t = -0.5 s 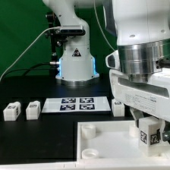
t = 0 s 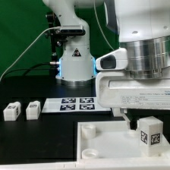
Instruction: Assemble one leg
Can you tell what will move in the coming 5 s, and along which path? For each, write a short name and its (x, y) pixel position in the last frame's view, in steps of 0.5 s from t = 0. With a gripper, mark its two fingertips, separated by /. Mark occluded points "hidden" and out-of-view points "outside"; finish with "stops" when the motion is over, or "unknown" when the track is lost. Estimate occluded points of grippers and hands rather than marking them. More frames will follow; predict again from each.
white table leg with marker tags: (151, 137) (151, 137) (152, 137) (152, 137) (152, 137) (152, 137) (151, 137) (151, 137) (151, 137) (149, 137) (147, 137)
gripper: (137, 129)/outside (136, 133)/outside (143, 132)/(168, 126) (145, 131)/(162, 131) (144, 128)/(157, 134) (148, 127)/(150, 135) (146, 127)/(158, 140) (139, 130)/outside (134, 133)/outside (143, 133)/(159, 134) (139, 133)/(155, 135)

